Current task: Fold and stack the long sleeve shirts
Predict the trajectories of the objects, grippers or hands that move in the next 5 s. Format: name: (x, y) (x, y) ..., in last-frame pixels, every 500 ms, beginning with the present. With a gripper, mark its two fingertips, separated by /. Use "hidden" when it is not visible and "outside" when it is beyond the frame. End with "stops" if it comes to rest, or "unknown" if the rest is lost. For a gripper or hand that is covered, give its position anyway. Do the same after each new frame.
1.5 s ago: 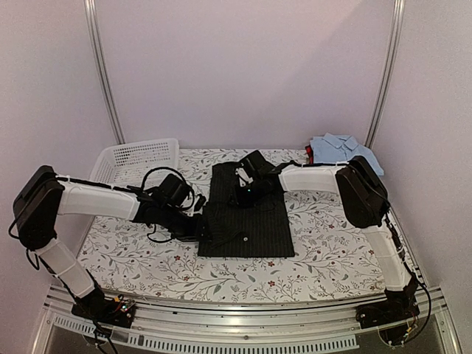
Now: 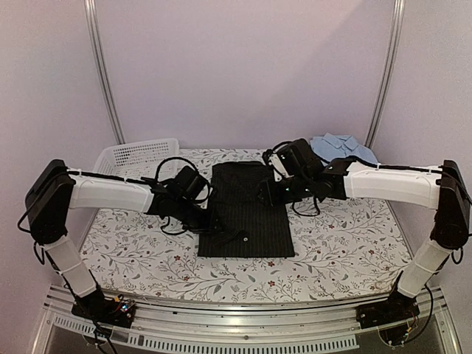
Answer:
robot's left gripper: (216, 230)/(223, 230) (209, 242)/(220, 242) (220, 237)/(221, 237) (228, 214)/(234, 213) (221, 202)/(239, 199) (210, 196)/(220, 195) (214, 213)/(217, 213) (215, 211)/(217, 211) (210, 203)/(215, 202) (195, 214)/(202, 213) (194, 242)/(200, 241)
robot's right gripper: (256, 197)/(269, 195) (261, 198)/(281, 195) (264, 193)/(284, 190) (265, 196)/(284, 194) (259, 205)/(279, 201) (232, 214)/(246, 210) (250, 213)/(263, 211) (260, 213)/(272, 212) (266, 210)/(278, 209) (269, 207)/(282, 207) (278, 227)/(292, 226)

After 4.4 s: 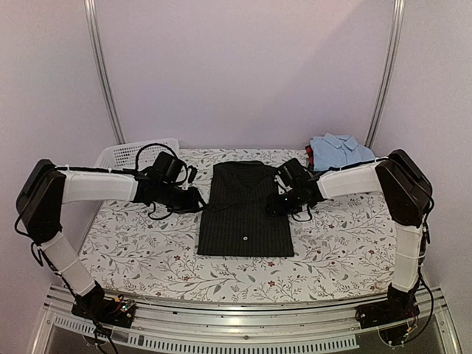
dark pinstriped shirt: (246, 211) (246, 211) (246, 211) (246, 211) (246, 211) (246, 211) (246, 212) (246, 220) (248, 215) (247, 203) (249, 236)
robot's left gripper: (199, 208)/(205, 207) (192, 236)/(199, 235) (193, 248)/(199, 247) (198, 255)/(204, 254) (199, 255)/(204, 254) (200, 256)/(203, 256) (201, 256)/(201, 256) (201, 260)/(201, 260) (203, 228)/(204, 228) (215, 186)/(215, 186) (212, 214)/(212, 214)
robot's right gripper: (267, 210)/(279, 209) (276, 215)/(290, 215) (290, 244)/(301, 244) (289, 249)/(299, 249) (288, 256)/(297, 255) (286, 256)/(293, 256) (290, 256)/(290, 256) (293, 259)/(293, 259) (293, 219)/(293, 220) (281, 179)/(281, 179) (287, 214)/(287, 214)

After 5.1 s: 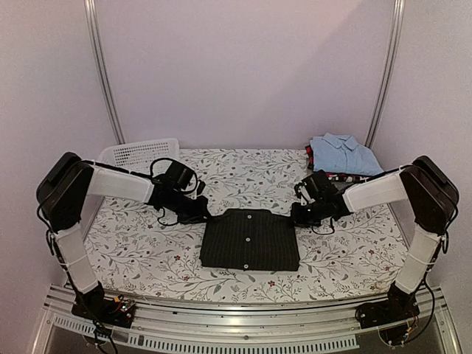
dark pinstriped shirt: (249, 241) (250, 244) (252, 243) (252, 243) (253, 233) stops
robot's left gripper: (211, 219)/(211, 219) (206, 214)/(206, 214) (197, 197)/(207, 194) (224, 223)/(231, 221) (228, 227)/(234, 226) (219, 250)/(225, 250) (218, 253)/(223, 252) (208, 244)/(214, 243) (202, 240)/(210, 239) (200, 245)/(212, 243) (208, 243)/(217, 241)
robot's right gripper: (289, 221)/(289, 221) (296, 216)/(296, 216) (286, 205)/(302, 206) (249, 228)/(264, 226) (248, 217)/(262, 217) (263, 208)/(274, 208) (270, 211)/(282, 211) (270, 232)/(276, 231) (284, 256)/(292, 255) (283, 239)/(300, 239) (289, 234)/(307, 235)

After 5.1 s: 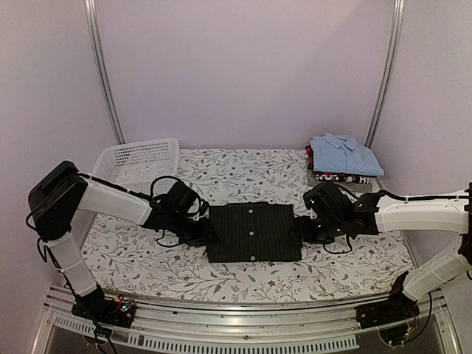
dark pinstriped shirt: (253, 233) (249, 235) (231, 231) (219, 223) (211, 221) (204, 220) (199, 220) (213, 224) (223, 226) (224, 227) (233, 232)
robot's left gripper: (211, 243)/(218, 241) (211, 241)/(211, 241) (191, 230)/(192, 230) (188, 212)/(188, 212) (187, 178)/(187, 178) (208, 178)/(209, 178) (232, 195)/(232, 195) (247, 194)/(263, 194) (186, 203)/(203, 198) (175, 223)/(191, 218) (179, 225)/(194, 220)
robot's right gripper: (289, 234)/(307, 235) (288, 232)/(306, 234) (275, 231)/(283, 232) (252, 236)/(257, 237) (198, 231)/(202, 231) (174, 229)/(178, 231) (217, 244)/(225, 248) (264, 218)/(280, 223) (262, 215)/(275, 214) (263, 229)/(271, 228) (274, 252)/(276, 252)

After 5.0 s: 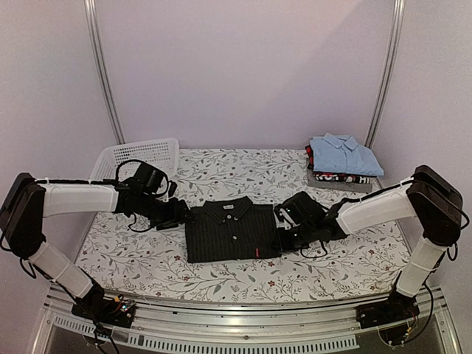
dark pinstriped shirt: (232, 232) (238, 237) (240, 237) (243, 237) (238, 237) (210, 235) (202, 233) stops
robot's left gripper: (178, 224)/(194, 219) (180, 236)/(193, 232) (186, 248)/(197, 245) (191, 245)/(201, 242) (201, 247)/(201, 247) (169, 243)/(169, 243) (149, 240)/(166, 236) (147, 202)/(172, 195) (151, 183)/(175, 179) (153, 185)/(176, 183) (153, 185)/(176, 184)
robot's right gripper: (272, 248)/(273, 248) (279, 242)/(292, 243) (276, 235)/(282, 235) (284, 235)/(285, 235) (278, 232)/(290, 233) (280, 214)/(306, 216) (294, 198)/(322, 200) (298, 184)/(327, 188) (302, 174)/(327, 178) (302, 174)/(319, 177) (304, 183)/(316, 185)

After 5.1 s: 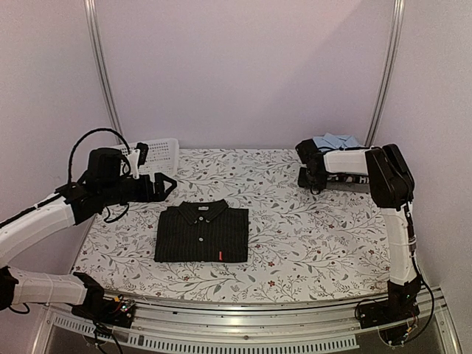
dark pinstriped shirt: (202, 233) (202, 233) (202, 233) (202, 233) (202, 233) (202, 233) (202, 233) (202, 233) (205, 239) (208, 247) (208, 247)
stack of folded shirts with light blue shirt: (341, 164) (338, 168) (332, 176) (316, 192) (307, 201) stops
robot's left gripper: (154, 185)/(177, 184) (157, 189)/(179, 186) (158, 199)/(178, 192) (158, 204)/(178, 196) (154, 214)/(176, 206) (150, 223)/(174, 214) (152, 241)/(175, 232) (157, 249)/(179, 241) (169, 261)/(177, 258) (163, 271)/(177, 266) (158, 258)/(171, 253)
robot's right gripper: (306, 183)/(317, 185) (314, 186)/(315, 186) (311, 210)/(311, 210) (274, 231)/(275, 231) (252, 225)/(265, 228) (233, 230)/(249, 231) (237, 236)/(252, 235) (236, 236)/(250, 236) (242, 240)/(248, 239) (243, 251)/(256, 250) (242, 242)/(255, 242)

